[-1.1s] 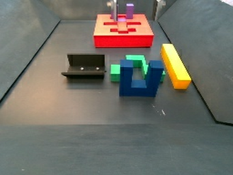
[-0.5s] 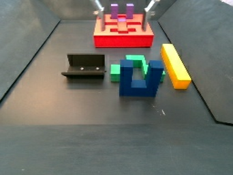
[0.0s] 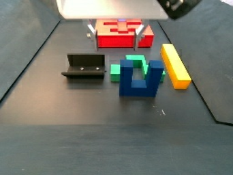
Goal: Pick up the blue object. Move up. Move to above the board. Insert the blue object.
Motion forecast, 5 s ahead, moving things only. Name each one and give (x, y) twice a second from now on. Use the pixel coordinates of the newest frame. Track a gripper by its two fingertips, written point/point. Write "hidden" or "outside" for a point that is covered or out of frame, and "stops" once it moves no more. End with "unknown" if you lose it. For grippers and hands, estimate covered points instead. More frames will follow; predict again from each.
blue U-shaped block: (140, 79) (140, 79) (140, 79) (139, 79) (137, 79) (139, 79) (141, 78) (144, 67) (151, 27) (151, 5) hidden
gripper: (96, 48)/(132, 48) (100, 59)/(134, 59) (103, 65)/(137, 65) (105, 72)/(137, 72) (114, 73)/(129, 73) (115, 73)/(130, 73) (118, 73)/(132, 73) (117, 66)/(133, 65) (120, 20)/(140, 20) outside outside

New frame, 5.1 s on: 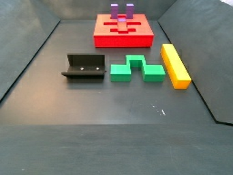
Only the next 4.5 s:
blue U-shaped block: hidden hidden hidden hidden (119, 1) (119, 8) (119, 16) (122, 18) (125, 18) (125, 20)
gripper: outside outside outside outside outside outside (103, 9)/(113, 9) (107, 11)/(117, 11) (110, 12)/(119, 12) (110, 14)/(119, 15)

